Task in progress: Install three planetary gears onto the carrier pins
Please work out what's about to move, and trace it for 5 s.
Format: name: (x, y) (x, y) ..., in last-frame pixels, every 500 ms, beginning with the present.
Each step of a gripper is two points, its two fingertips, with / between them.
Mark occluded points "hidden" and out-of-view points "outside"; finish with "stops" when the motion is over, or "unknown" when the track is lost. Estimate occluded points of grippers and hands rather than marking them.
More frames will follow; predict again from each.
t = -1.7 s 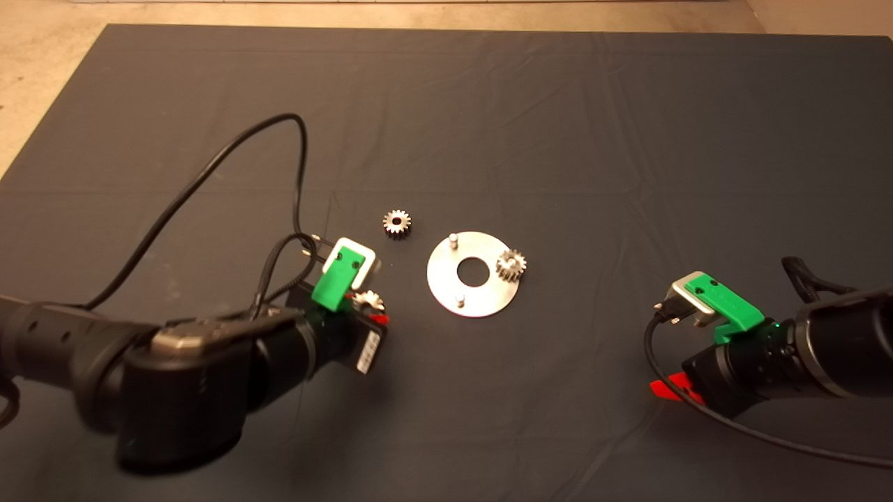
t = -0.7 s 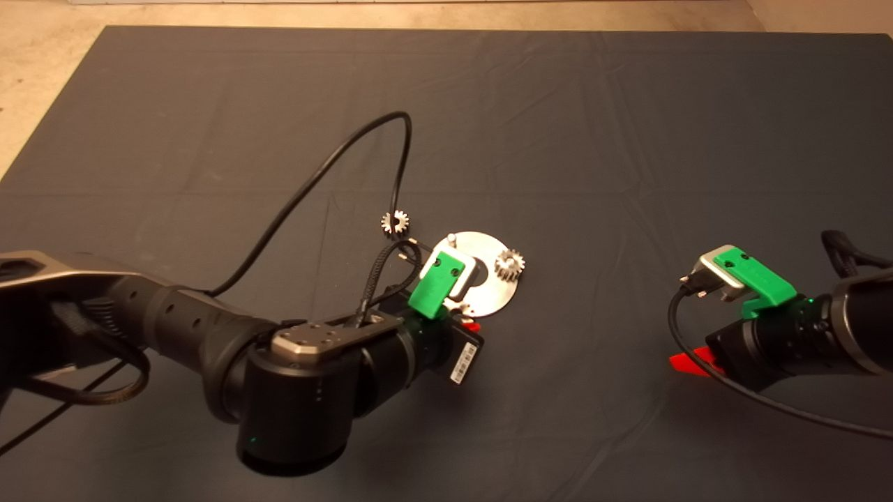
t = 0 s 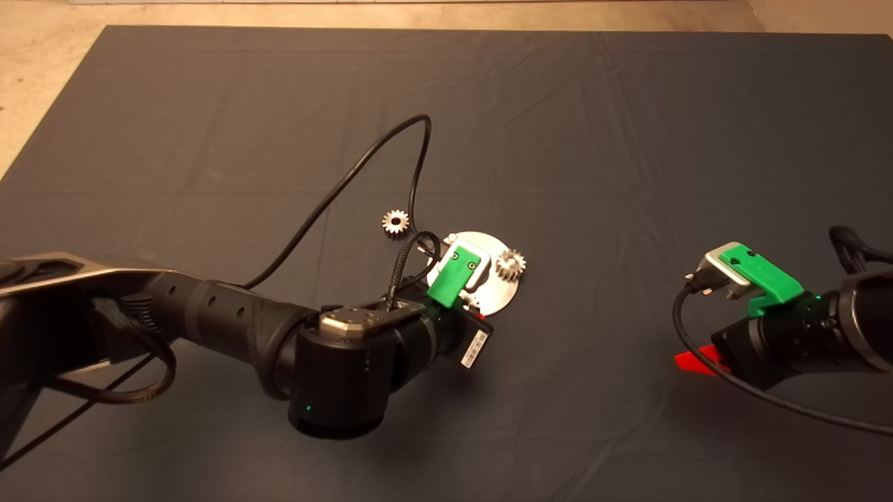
small silver gear: (465, 303) (462, 301) (459, 299) (457, 297) (461, 292) (465, 287) (468, 284) (469, 285) (470, 294) stops

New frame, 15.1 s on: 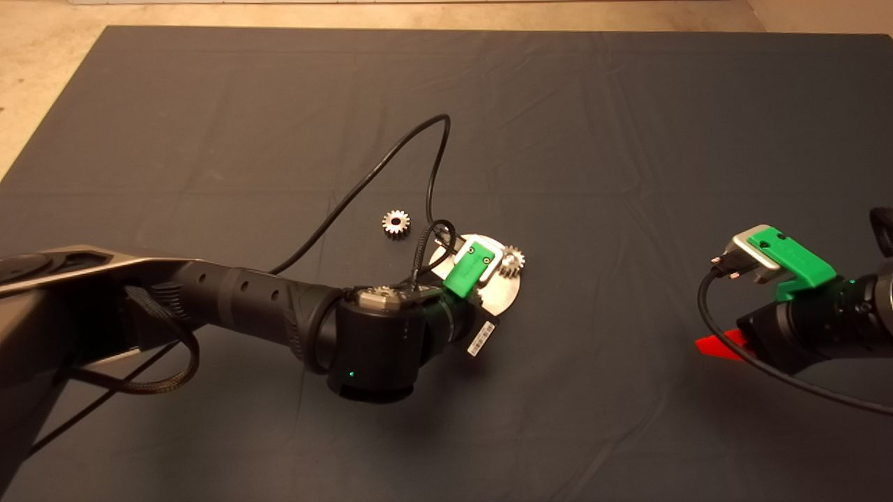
robot's left gripper: (462, 297)/(476, 307) (461, 298)/(475, 307) (461, 298)/(475, 307) (464, 298)/(478, 307) (464, 296)/(478, 305) (463, 297)/(477, 306) (462, 296)/(479, 307) (460, 296)/(481, 309) (457, 293)/(484, 310) (456, 296)/(491, 319) (442, 269)/(478, 294)

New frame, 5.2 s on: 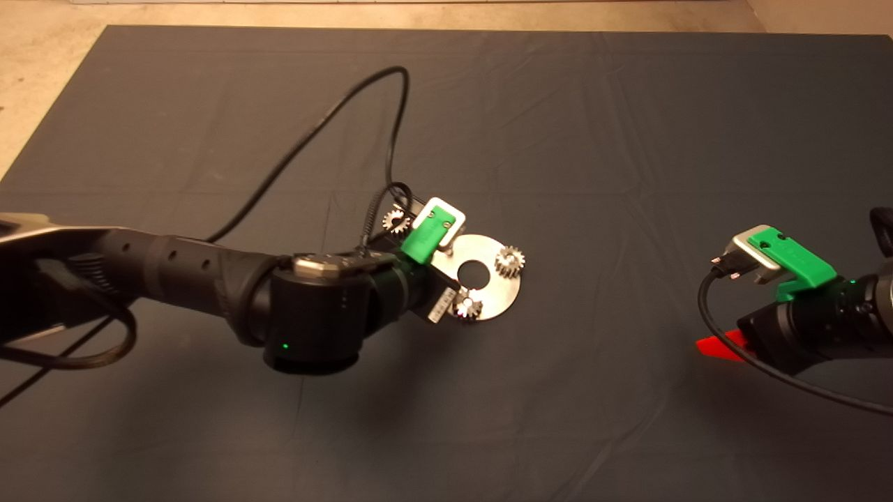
small silver gear: (396, 222) (396, 222) (396, 222) (396, 222) (396, 222) (396, 222) (396, 222) (397, 222) (397, 222) (396, 223) (410, 243)
robot's left gripper: (416, 257)/(452, 281) (358, 233)/(392, 251) (368, 224)/(401, 240) (379, 222)/(411, 238) (383, 220)/(414, 235) (383, 221)/(414, 235) (386, 222)/(411, 233) (388, 227)/(406, 235) (389, 227)/(404, 234) (390, 229)/(402, 234) (403, 249)/(414, 256)

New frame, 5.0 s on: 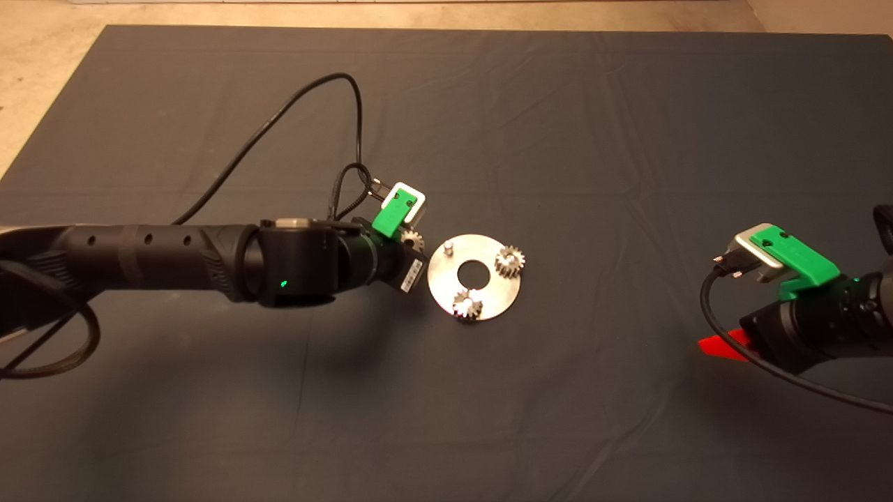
small silver gear: (410, 243) (439, 250) (440, 244) (434, 234) (438, 236) (445, 230) (446, 234) (448, 234) stops
robot's left gripper: (403, 249)/(414, 256) (429, 254)/(440, 262) (421, 244)/(432, 250) (428, 244)/(438, 250) (432, 244)/(442, 251) (441, 240)/(451, 246) (442, 243)/(452, 248) (442, 243)/(453, 249) stops

